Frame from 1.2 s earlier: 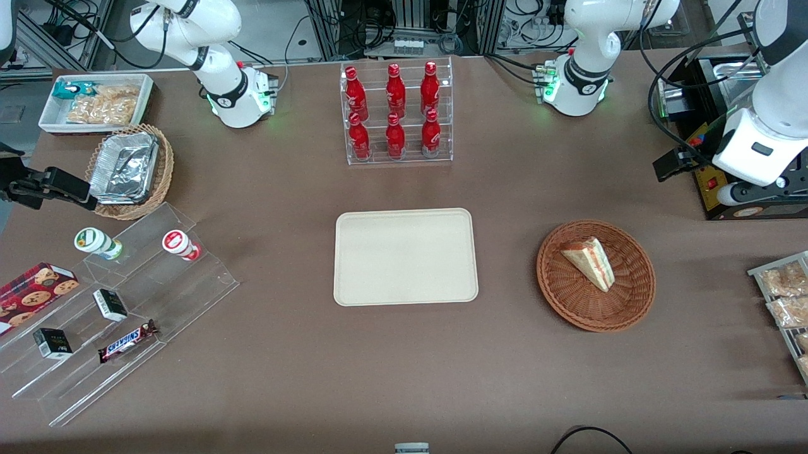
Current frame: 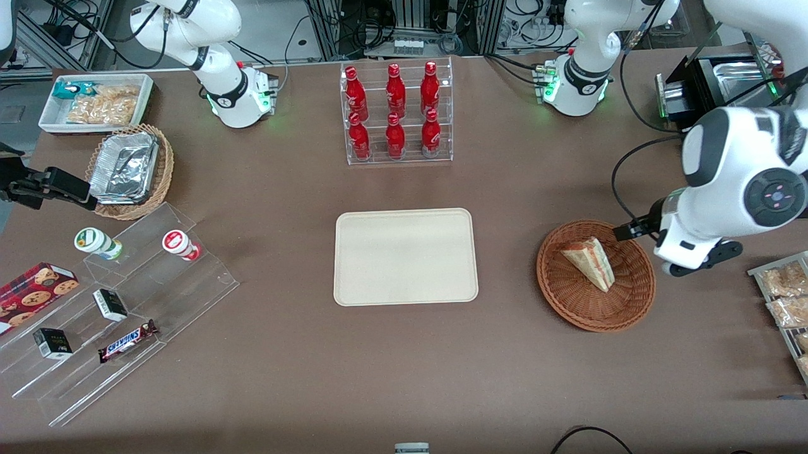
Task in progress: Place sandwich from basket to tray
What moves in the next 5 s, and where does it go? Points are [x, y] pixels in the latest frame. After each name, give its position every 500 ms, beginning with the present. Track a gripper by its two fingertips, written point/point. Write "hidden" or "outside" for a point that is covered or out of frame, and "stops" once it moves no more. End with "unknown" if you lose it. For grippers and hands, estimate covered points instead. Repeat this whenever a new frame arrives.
triangular sandwich: [590, 262] [590, 262] [590, 262] [590, 264] [589, 270] [552, 272] [479, 267] [420, 258] [408, 254] stops
gripper: [619, 233]/[658, 217] [588, 254]/[617, 235] [573, 263]/[598, 242] [572, 262]/[592, 245] [579, 258]/[584, 254] [559, 260]/[564, 256] [461, 242]/[468, 240] [406, 237]/[414, 236] [395, 232]/[413, 230] [394, 240]/[428, 234] [447, 247]/[485, 235]

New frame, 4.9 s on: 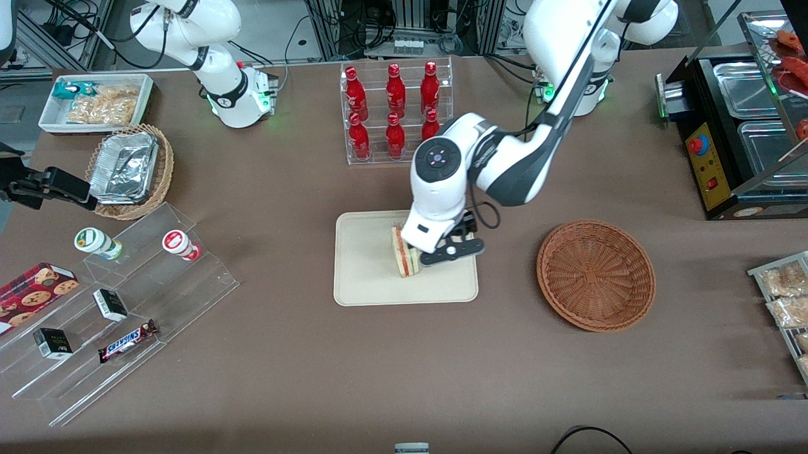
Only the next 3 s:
gripper: [424, 248]/[461, 238] [539, 240]/[581, 227] [662, 206]/[710, 196] [673, 195]/[722, 185] [677, 187]/[727, 177] [669, 166]/[719, 159] [663, 166]/[715, 160]

